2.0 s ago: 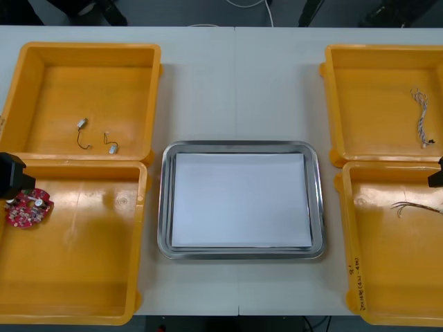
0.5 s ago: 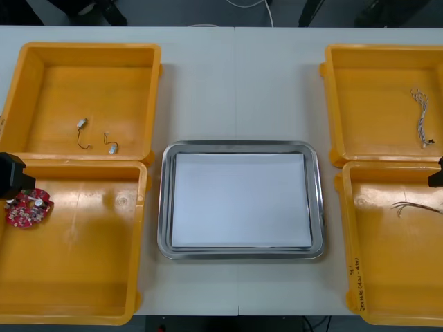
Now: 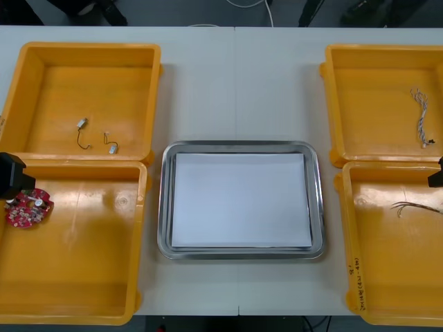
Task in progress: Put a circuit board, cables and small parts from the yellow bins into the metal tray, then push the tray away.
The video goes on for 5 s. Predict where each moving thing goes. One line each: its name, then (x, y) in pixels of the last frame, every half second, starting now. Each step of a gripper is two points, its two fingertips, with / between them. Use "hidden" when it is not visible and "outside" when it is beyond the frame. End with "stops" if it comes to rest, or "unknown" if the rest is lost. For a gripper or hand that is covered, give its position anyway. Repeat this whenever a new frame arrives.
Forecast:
robot's left gripper: (34, 185)/(5, 186) (34, 185)/(5, 186) (34, 185)/(5, 186) (34, 185)/(5, 186) (34, 185)/(5, 186) (34, 186)/(5, 188) (32, 192)/(4, 194) (22, 195)/outside (25, 194)/outside (39, 188)/(14, 190) (45, 189)/(21, 190)
robot's right gripper: (430, 183)/outside (430, 183)/outside (430, 183)/outside (430, 183)/outside (430, 183)/outside (430, 183)/outside (431, 181)/outside (441, 193)/outside outside outside outside

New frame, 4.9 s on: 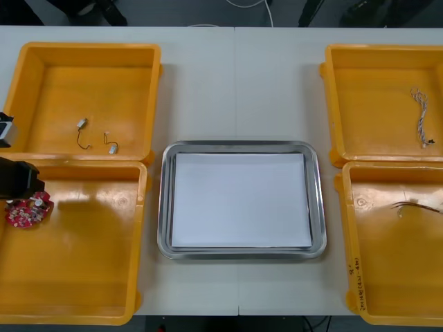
red round circuit board: (29, 207) (29, 207) (29, 207) (29, 207) (29, 207) (30, 211) (31, 213) (44, 212) (63, 224) (69, 239) (69, 241)
red, black and yellow cable harness: (433, 214) (433, 214) (433, 214) (433, 214) (433, 214) (424, 214) (422, 216) (408, 217) (405, 223) (406, 236) (408, 238)
robot's left gripper: (43, 188)/(19, 189) (50, 197)/(27, 196) (55, 200)/(33, 199) (56, 201)/(34, 200) (59, 204)/(37, 202) (51, 204)/(44, 203) (53, 207)/(46, 206) (68, 207)/(60, 205) (87, 219)/(80, 217) (90, 234)/(83, 232) (89, 240)/(82, 237)
robot's right gripper: outside outside outside (441, 240)/outside (440, 240)/outside outside outside (437, 247)/(440, 249) (436, 254)/(439, 257) (436, 273)/(439, 276) (439, 275)/(442, 278)

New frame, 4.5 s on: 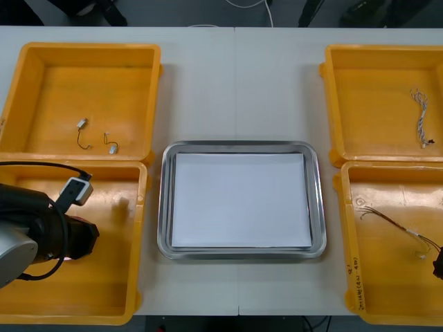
robot's left gripper: (90, 234)/(83, 232) (89, 240)/(82, 237) (96, 242)/(75, 235) (82, 235)/(59, 229) (56, 213)/(31, 207) (54, 214)/(29, 207) (63, 218)/(43, 205) (70, 216)/(51, 205) (71, 216)/(52, 206) (75, 226)/(57, 216) (78, 231)/(60, 221)
robot's right gripper: (436, 273)/(439, 276) (439, 275)/(442, 278) (431, 265)/outside (436, 252)/outside outside outside outside (426, 237)/(442, 223) (411, 235)/(424, 221) (411, 235)/(423, 220) (408, 236)/(420, 221)

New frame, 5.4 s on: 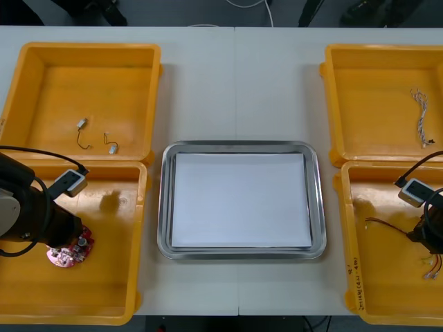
red round circuit board: (70, 245) (70, 245) (70, 245) (69, 245) (66, 247) (61, 244) (87, 226) (141, 215) (185, 212) (202, 217) (204, 222)
red, black and yellow cable harness: (410, 241) (410, 241) (410, 241) (410, 241) (409, 241) (407, 239) (412, 230) (426, 216) (438, 200) (440, 187) (417, 184)
robot's left gripper: (80, 232)/(63, 222) (80, 234)/(62, 224) (79, 233)/(61, 223) (72, 228)/(70, 227) (73, 228)/(70, 226) (60, 226)/(58, 225) (87, 204)/(84, 202) (150, 190)/(147, 188) (189, 186)/(186, 185) (205, 195)/(203, 194) (205, 202)/(203, 200)
robot's right gripper: (408, 236)/(421, 221) (417, 238)/(429, 222) (410, 246)/(422, 230) (409, 246)/(422, 230) (401, 247)/(414, 232) (405, 239)/(410, 233) (411, 231)/(411, 230) (440, 220)/(441, 219) outside outside (426, 184)/(426, 183)

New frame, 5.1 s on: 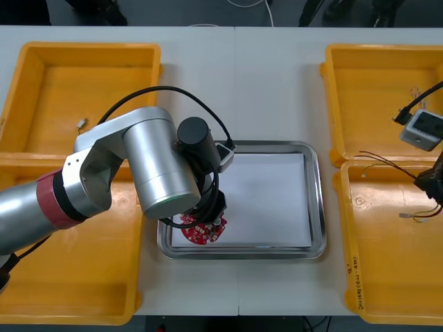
red, black and yellow cable harness: (410, 185) (381, 186) (376, 187) (372, 188) (347, 192) (312, 203) (286, 220) (271, 230) stops
robot's left gripper: (205, 202)/(202, 201) (203, 202)/(201, 200) (209, 206)/(191, 194) (209, 204)/(191, 192) (194, 182)/(173, 172) (165, 155)/(142, 148) (131, 122)/(106, 119) (100, 109)/(75, 111) (85, 115)/(62, 113) (83, 111)/(60, 111) (78, 117)/(56, 120)
robot's right gripper: (418, 183)/(419, 182) (390, 184)/(390, 183) (380, 186)/(380, 184) (379, 185)/(379, 184) (356, 191)/(357, 190) (317, 197)/(317, 196) (295, 214)/(295, 212) (281, 227)/(281, 226) (273, 226)/(273, 225) (275, 228)/(275, 224) (271, 233)/(271, 210)

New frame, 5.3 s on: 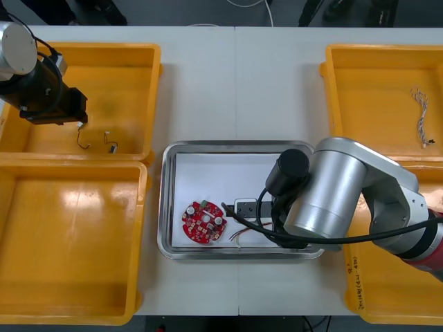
small silver part with thin wire: (82, 133) (82, 133) (82, 133) (86, 131) (86, 129) (81, 128) (87, 126) (105, 123) (147, 128) (180, 150) (192, 169)
robot's left gripper: (84, 120)/(63, 122) (93, 123)/(73, 125) (95, 126)/(75, 126) (89, 124)/(81, 124) (87, 124)/(83, 125) (82, 127)/(77, 127) (78, 115)/(73, 115) (105, 112)/(99, 111) (145, 117)/(139, 117) (178, 140)/(172, 140) (189, 160)/(183, 161)
robot's right gripper: (280, 232)/(280, 209) (297, 195)/(307, 174) (326, 143)/(348, 131) (404, 130)/(432, 126) outside outside outside outside outside (439, 105)/outside (439, 102)/outside

